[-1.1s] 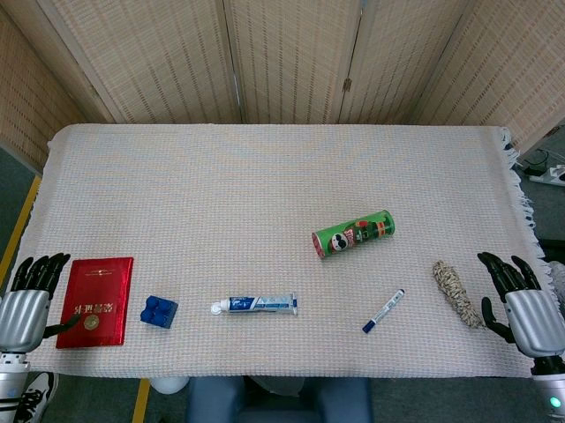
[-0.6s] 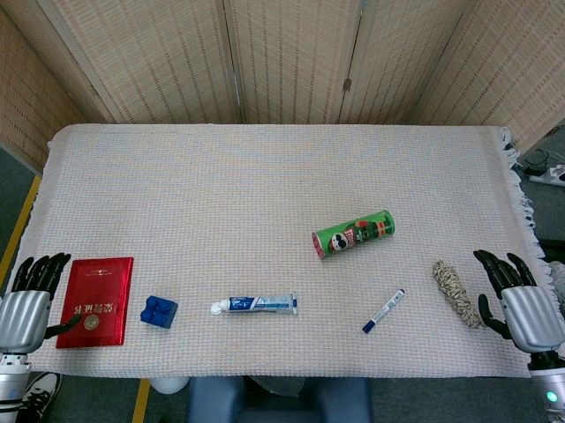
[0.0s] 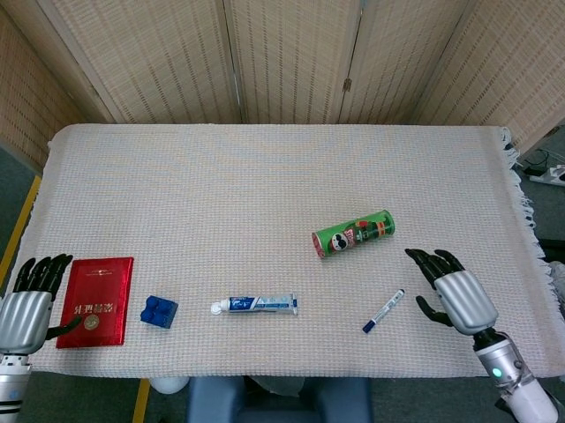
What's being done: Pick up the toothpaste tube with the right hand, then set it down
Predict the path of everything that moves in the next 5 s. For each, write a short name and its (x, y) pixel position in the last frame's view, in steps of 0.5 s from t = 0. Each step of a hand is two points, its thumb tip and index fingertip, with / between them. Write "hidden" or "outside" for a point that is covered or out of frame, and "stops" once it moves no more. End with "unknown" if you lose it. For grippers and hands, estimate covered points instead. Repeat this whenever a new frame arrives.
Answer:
blue and white toothpaste tube: (256, 305) (256, 305) (256, 305) (256, 305) (252, 299) (251, 297) (252, 296) (253, 293) (258, 286) (261, 288) (253, 297)
left robot hand: (81, 317)/(72, 256) (85, 318)/(73, 256) (85, 317)/(74, 256) (81, 317)/(72, 256) (82, 317)/(73, 256) (80, 317)/(71, 257) (82, 315)/(75, 255) (88, 311)/(82, 250) (116, 295)/(116, 235) (153, 287)/(158, 229) (184, 289)/(193, 232)
right robot hand: (418, 297)/(405, 250) (338, 310)/(313, 265) (290, 317)/(262, 277) (272, 315)/(245, 278) (265, 309)/(242, 278) (259, 307)/(241, 284) (256, 304)/(242, 286) (254, 300)/(245, 284) (260, 294)/(255, 276) (264, 296)/(260, 277) (256, 305)/(253, 286)

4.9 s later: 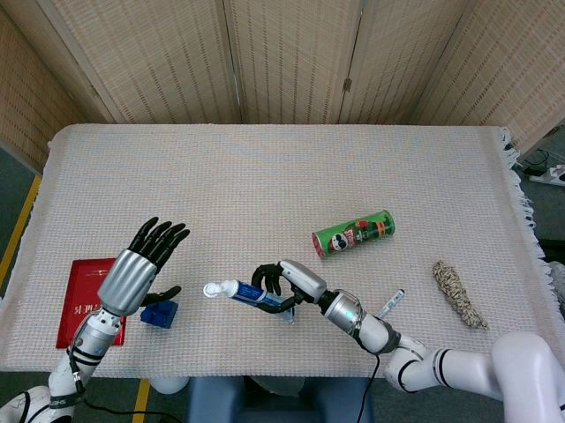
blue and white toothpaste tube: (254, 297) (247, 299) (245, 302) (251, 298) (246, 302) (234, 306) (225, 306) (227, 304) (247, 299) (270, 287) (257, 296)
left robot hand: (180, 287)/(189, 231) (200, 295)/(210, 238) (208, 297)/(219, 240) (203, 296)/(211, 236) (202, 296)/(213, 233) (217, 300)/(233, 238) (233, 307)/(251, 246) (234, 309)/(249, 247) (215, 302)/(225, 239) (188, 294)/(193, 234) (154, 281)/(150, 226)
right robot hand: (258, 305)/(254, 286) (250, 307)/(246, 288) (247, 310)/(244, 291) (253, 307)/(250, 287) (247, 310)/(244, 290) (234, 314)/(231, 295) (224, 314)/(220, 295) (231, 314)/(223, 294) (249, 308)/(242, 290) (269, 294)/(262, 278) (282, 262)/(258, 233)

